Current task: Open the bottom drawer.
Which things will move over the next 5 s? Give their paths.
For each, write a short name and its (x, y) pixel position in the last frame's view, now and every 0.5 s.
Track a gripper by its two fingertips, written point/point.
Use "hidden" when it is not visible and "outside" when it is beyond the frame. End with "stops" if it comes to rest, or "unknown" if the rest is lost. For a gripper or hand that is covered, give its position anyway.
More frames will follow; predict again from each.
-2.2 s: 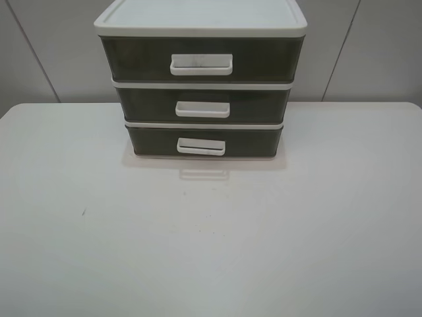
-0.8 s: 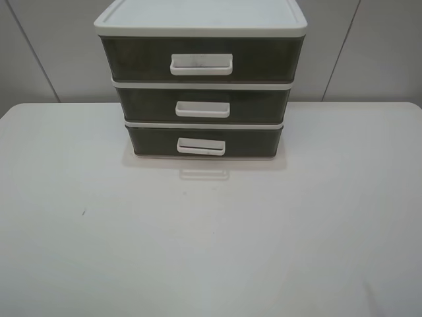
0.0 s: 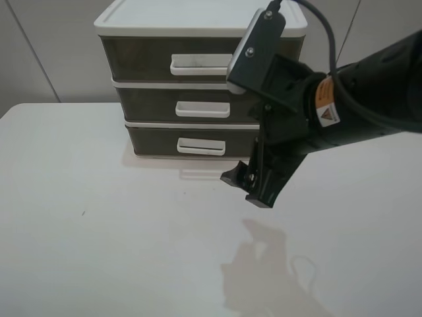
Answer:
black robot gripper: (221, 177)/(248, 114) (210, 216)/(216, 148) (205, 201)/(210, 142) (203, 194)/(208, 139) (198, 193)/(204, 138) (196, 190)/(202, 136) (196, 189)/(202, 136) (197, 186)/(202, 139) (199, 169)/(201, 145) (200, 155)/(201, 149) (203, 159)/(204, 153)

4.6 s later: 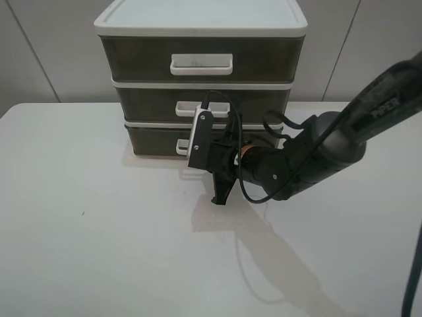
translucent brown drawer with white handle: (204, 141) (204, 145) (203, 147) (202, 148) (202, 149) (202, 151) (202, 153) (202, 155) (202, 157) stops
black robot gripper: (200, 155)/(201, 149) (204, 160)/(204, 154) (202, 165)/(203, 159) (201, 168)/(201, 162) (200, 171)/(201, 165) (201, 175)/(202, 169) (200, 179)/(201, 173) (199, 183)/(200, 177) (200, 187)/(201, 181) (201, 189)/(202, 183) (211, 220)/(210, 169)

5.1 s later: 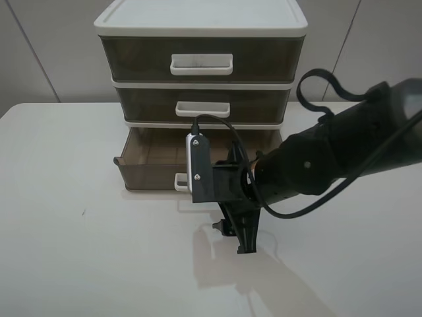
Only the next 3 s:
black robot gripper: (212, 225)/(211, 166) (209, 200)/(226, 150) (332, 128)/(330, 116) outside outside outside outside

